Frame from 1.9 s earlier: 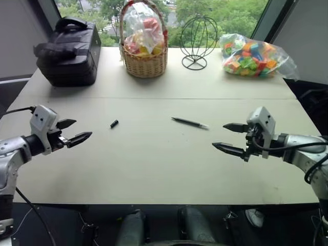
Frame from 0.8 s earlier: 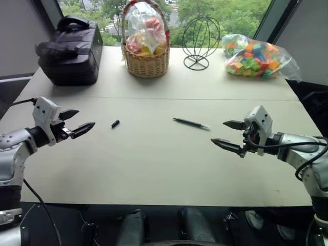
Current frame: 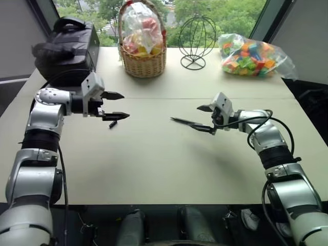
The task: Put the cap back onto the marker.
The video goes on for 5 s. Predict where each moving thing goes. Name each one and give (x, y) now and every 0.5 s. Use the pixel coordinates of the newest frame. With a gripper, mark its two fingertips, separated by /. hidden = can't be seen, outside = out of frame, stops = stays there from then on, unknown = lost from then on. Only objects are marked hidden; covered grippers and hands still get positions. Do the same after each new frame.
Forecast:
black marker: (190, 123) (190, 123) (189, 123) (190, 116) (192, 119) (194, 123) (197, 123) (199, 122) (196, 118) (194, 115) (193, 115)
black marker cap: (114, 124) (114, 124) (114, 124) (114, 124) (114, 124) (115, 123) (115, 123) (130, 119) (146, 114) (160, 111) (161, 111)
left gripper: (125, 97)/(130, 115) (124, 105)/(130, 123) (124, 108)/(131, 125) (105, 109)/(116, 124) (106, 114)/(118, 126) (110, 118)/(120, 126) (114, 120)/(118, 124) (130, 116)/(132, 119) (146, 112)/(148, 116) (161, 109)/(162, 113) (162, 109)/(163, 113)
right gripper: (196, 108)/(188, 125) (187, 115)/(180, 131) (184, 120)/(182, 126) (186, 114)/(184, 117) (187, 117)/(185, 120) (189, 120)/(187, 124) (192, 120)/(191, 124) (194, 119)/(192, 123) (191, 116)/(190, 120) (189, 113)/(188, 117) (188, 113)/(187, 117)

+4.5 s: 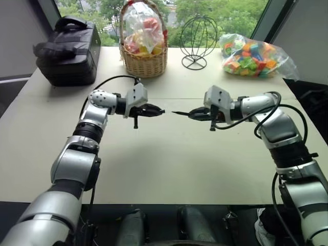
black marker: (194, 115) (193, 115) (192, 115) (191, 115) (190, 116) (190, 117) (188, 118) (188, 118) (189, 117) (189, 122) (189, 122)
black marker cap: (160, 111) (161, 111) (162, 112) (163, 112) (165, 112) (167, 113) (167, 116) (167, 116) (169, 114) (169, 119) (170, 119)
left gripper: (161, 109)/(162, 113) (162, 109)/(163, 113) (163, 110)/(164, 113) (164, 110)/(165, 113) (166, 111)/(167, 114) (167, 112)/(168, 115) (168, 114)/(169, 118) (169, 114)/(169, 118) (170, 112)/(170, 116) (171, 117)/(170, 121) (171, 117)/(171, 121)
right gripper: (189, 113)/(188, 117) (188, 113)/(187, 117) (187, 113)/(186, 117) (186, 113)/(186, 117) (186, 114)/(185, 118) (185, 115)/(184, 118) (184, 116)/(183, 120) (184, 116)/(183, 120) (185, 115)/(184, 119) (185, 119)/(184, 124) (185, 119)/(184, 124)

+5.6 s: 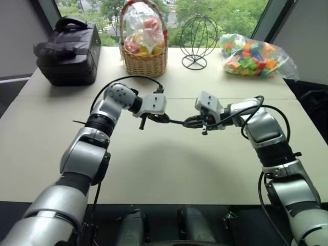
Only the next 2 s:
black marker: (188, 124) (188, 124) (191, 122) (190, 121) (220, 109)
black marker cap: (168, 121) (170, 121) (172, 119) (172, 117) (207, 98)
left gripper: (170, 119)/(169, 122) (171, 119)/(171, 123) (174, 118)/(174, 121) (182, 102)/(180, 121) (149, 96)/(158, 114)
right gripper: (184, 121)/(182, 125) (184, 121)/(182, 125) (187, 120)/(186, 124) (187, 118)/(186, 122) (217, 106)/(215, 109)

